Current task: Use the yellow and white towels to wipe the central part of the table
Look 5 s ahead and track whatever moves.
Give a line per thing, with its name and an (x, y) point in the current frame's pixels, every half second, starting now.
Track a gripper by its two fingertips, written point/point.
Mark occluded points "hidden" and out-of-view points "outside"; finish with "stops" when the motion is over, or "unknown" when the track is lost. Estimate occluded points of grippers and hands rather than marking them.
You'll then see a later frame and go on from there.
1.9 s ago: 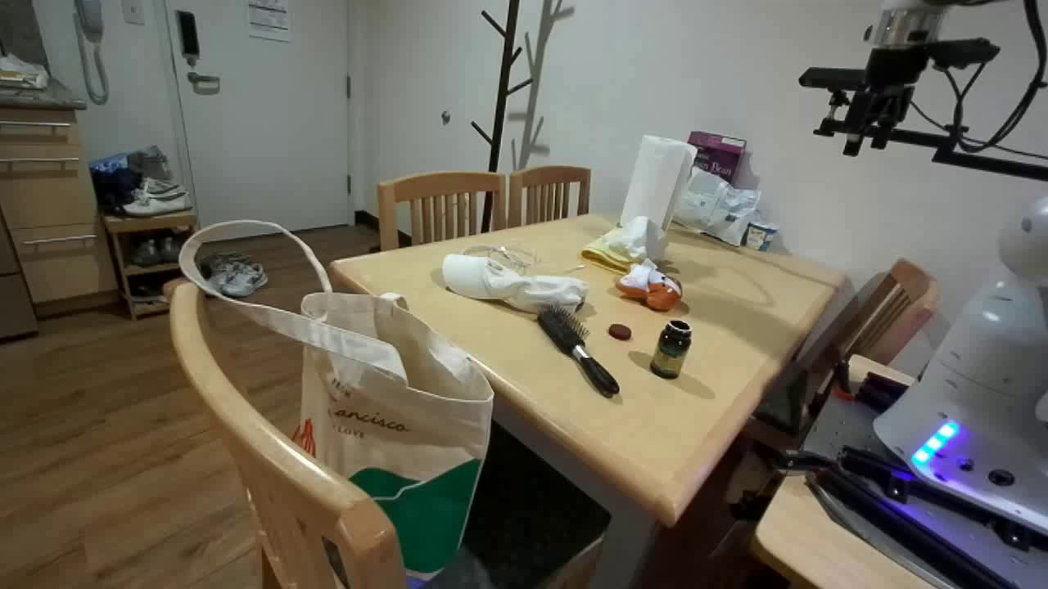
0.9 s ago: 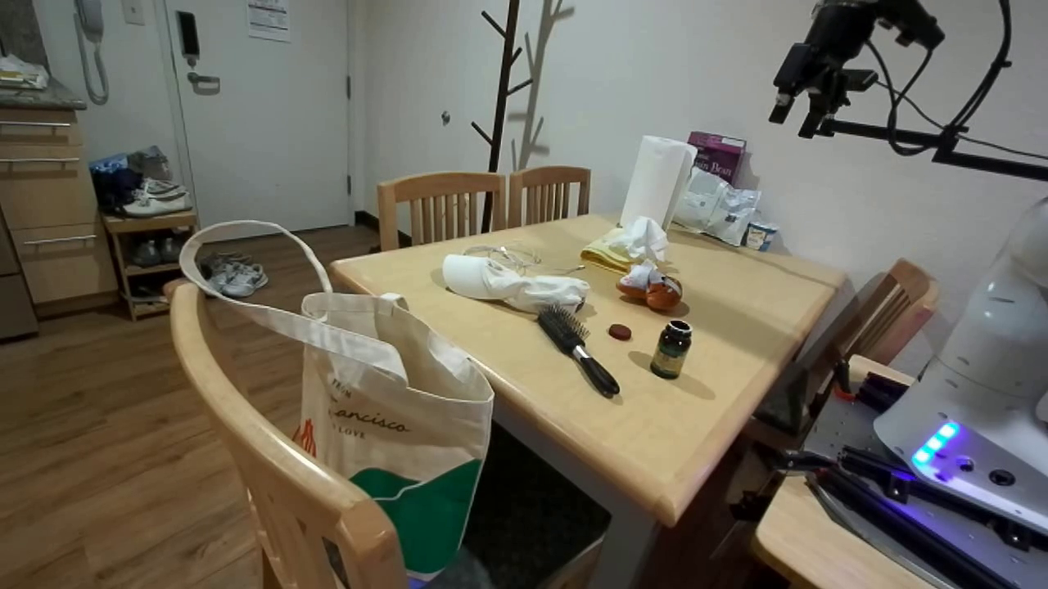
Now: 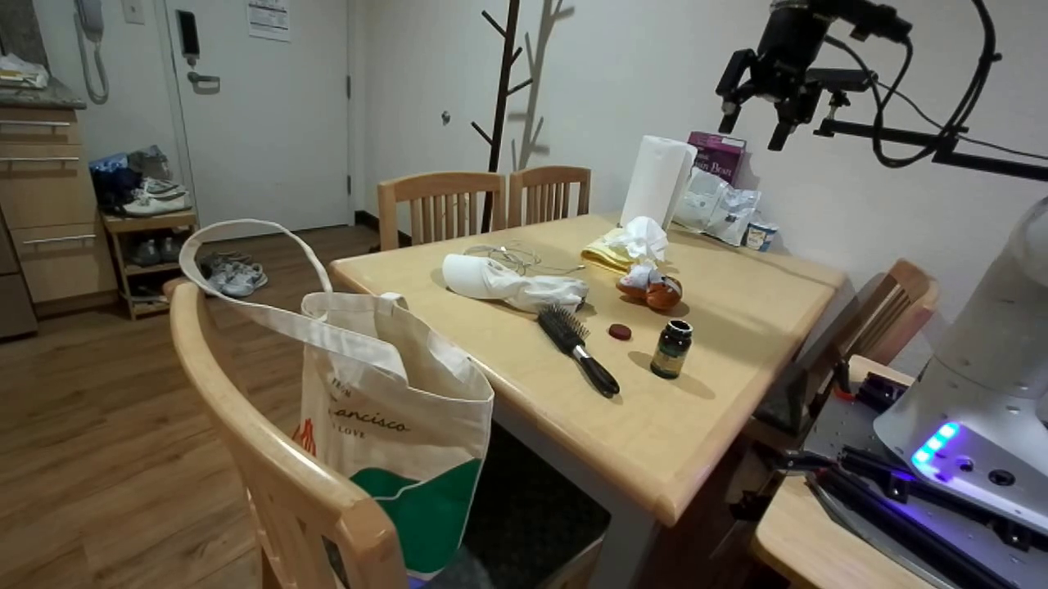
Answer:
gripper: (772, 150)/(726, 135) (722, 157)/(670, 137) (715, 156)/(663, 134) (689, 149)/(639, 128) (635, 150)/(598, 127) (622, 166)/(587, 144) (618, 184)/(593, 168) (607, 201)/(583, 186) (633, 220)/(613, 211) (625, 238)/(601, 235) (624, 238)/(597, 236)

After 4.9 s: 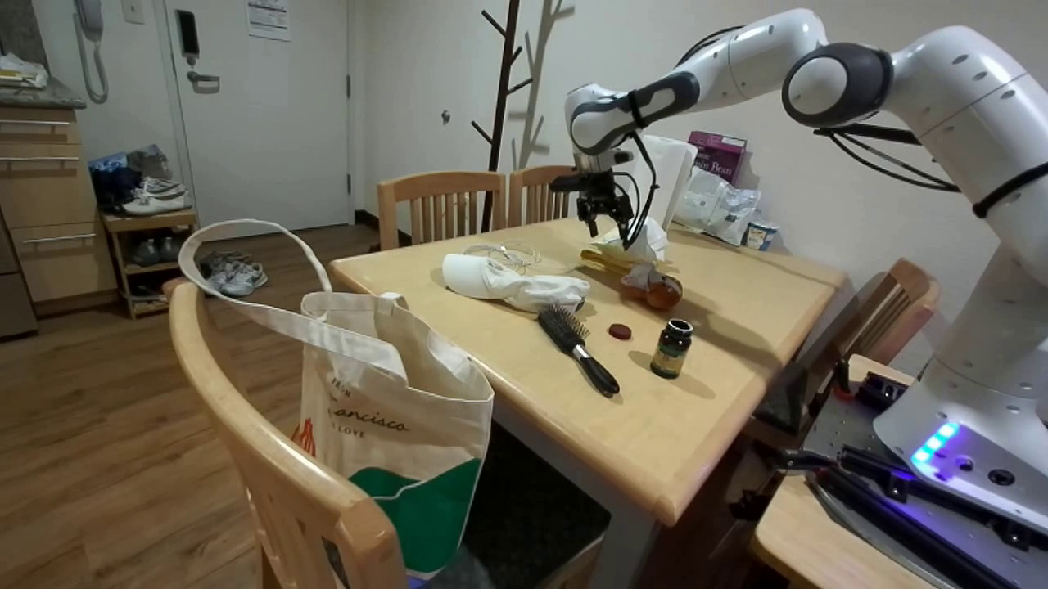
yellow towel: (616, 252) (616, 252) (618, 252) (627, 254) (650, 259) (657, 259) (653, 259) (655, 262) (661, 267) (677, 275) (706, 286)
crumpled white towel: (642, 240) (642, 240) (647, 241) (657, 245) (674, 253) (673, 256) (662, 257) (658, 258) (657, 260) (667, 267) (688, 274)
gripper: (623, 238)/(596, 236) (621, 239)/(593, 238) (635, 259)/(605, 262) (637, 263)/(618, 267) (656, 268)/(651, 270) (647, 270)/(647, 270) (631, 265)/(631, 265) (630, 266)/(630, 266) (630, 272)/(630, 272) (644, 279)/(644, 279) (668, 286)/(668, 286)

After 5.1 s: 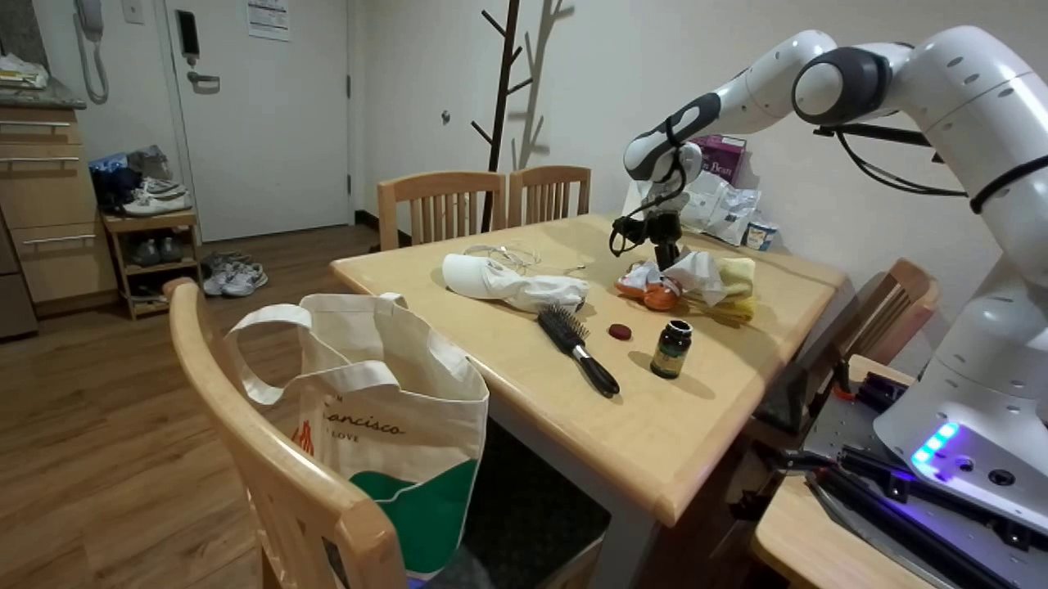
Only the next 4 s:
yellow towel: (714, 290) (723, 296) (681, 287) (664, 283) (647, 279) (634, 276) (634, 277) (647, 281) (665, 285)
crumpled white towel: (694, 276) (699, 279) (658, 273) (644, 268) (630, 263) (619, 260) (619, 259) (627, 261) (639, 262)
orange and white plush toy: (650, 288) (643, 289) (619, 286) stops
gripper: (677, 289)/(677, 289) (690, 293)/(690, 293) (638, 281)/(638, 281) (613, 271)/(613, 271) (608, 270)/(611, 271) (592, 266)/(594, 267) (597, 269)/(599, 269) (614, 269)/(617, 270) (631, 271)/(635, 271)

